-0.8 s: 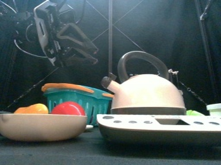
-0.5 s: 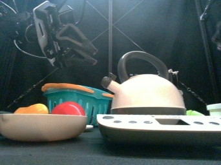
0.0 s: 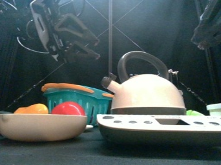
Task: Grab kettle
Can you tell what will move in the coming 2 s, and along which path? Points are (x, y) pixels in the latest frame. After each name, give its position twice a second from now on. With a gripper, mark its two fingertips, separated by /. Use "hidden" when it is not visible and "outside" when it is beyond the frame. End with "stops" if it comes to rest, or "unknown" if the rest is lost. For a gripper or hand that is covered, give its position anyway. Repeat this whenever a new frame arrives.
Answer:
beige toy kettle: (146, 87) (146, 87) (146, 87) (132, 87) (120, 86)
robot's left gripper: (99, 52)/(95, 32) (123, 58)/(123, 38) (131, 68)/(135, 51) (132, 68)/(135, 55) (132, 57)/(134, 46)
robot's right gripper: (192, 42)/(201, 49) (205, 60)/(213, 62) (205, 61)/(213, 63) stops

